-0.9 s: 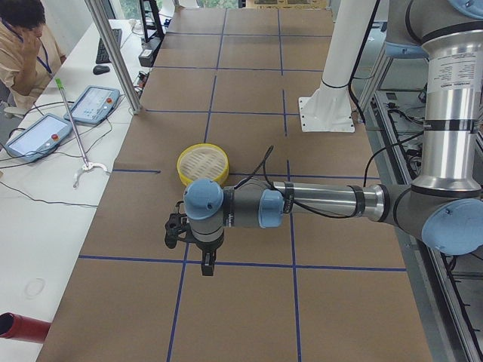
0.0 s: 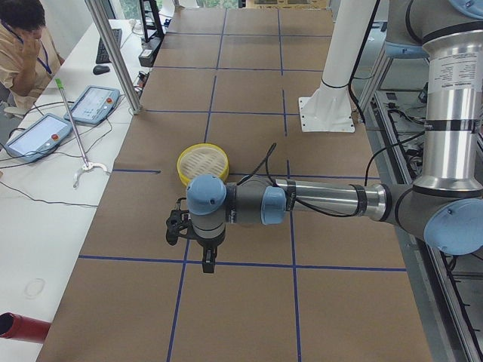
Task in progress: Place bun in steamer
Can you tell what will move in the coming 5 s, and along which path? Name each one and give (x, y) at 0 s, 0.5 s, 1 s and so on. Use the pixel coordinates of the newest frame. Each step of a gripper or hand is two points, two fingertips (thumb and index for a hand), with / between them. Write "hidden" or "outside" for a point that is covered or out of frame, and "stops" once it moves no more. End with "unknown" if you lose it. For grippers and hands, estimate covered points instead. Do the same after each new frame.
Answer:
pale cream bun: hidden hidden hidden (249, 201) (249, 201) (249, 201) (249, 201) (249, 198) (240, 186) (225, 173) (212, 164)
black robot gripper: (208, 271)/(210, 259) (217, 250)/(219, 240) (227, 229)/(228, 220) (236, 210)/(236, 202) (243, 209)/(244, 201) (246, 209)/(246, 201) (247, 210)/(247, 202) (246, 204)/(246, 198) (238, 190)/(238, 185) (223, 177)/(224, 172) (210, 168)/(211, 163)
human hand on the left: (23, 33)/(30, 29) (29, 35)/(35, 31) (35, 37)/(40, 33) (40, 39)/(44, 35) (39, 41)/(42, 36) (41, 43)/(44, 40) (43, 47)/(48, 47) (45, 51)/(51, 53) (48, 54)/(55, 59) (51, 62)/(57, 67) (53, 73)/(57, 78)

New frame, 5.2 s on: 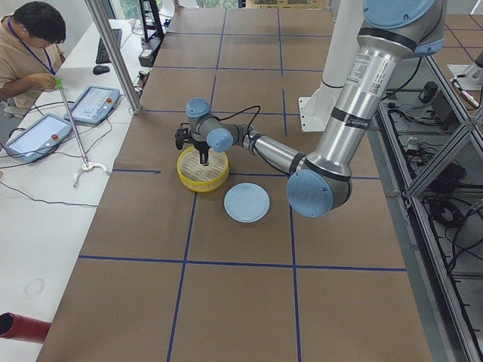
black robot gripper: (205, 164)/(205, 160) (206, 166)/(207, 161) (205, 168)/(206, 163) (203, 171)/(203, 163) (185, 185)/(187, 178) (195, 233)/(198, 223) (205, 260)/(208, 248) (214, 263)/(216, 252) (219, 266)/(220, 254) (219, 268)/(221, 256) (220, 271)/(221, 259)
human hand on the left: (54, 77)/(57, 82) (51, 70)/(55, 74) (42, 80)/(44, 85) (28, 105)/(27, 111) (19, 122)/(12, 131) (19, 117)/(16, 125) (18, 103)/(23, 107) (17, 80)/(30, 77) (30, 65)/(43, 66) (40, 62)/(49, 69) (37, 61)/(46, 67)
human hand on the right: outside outside outside outside outside outside outside outside (47, 75)/(46, 82) (44, 72)/(43, 80) (44, 65)/(46, 74)

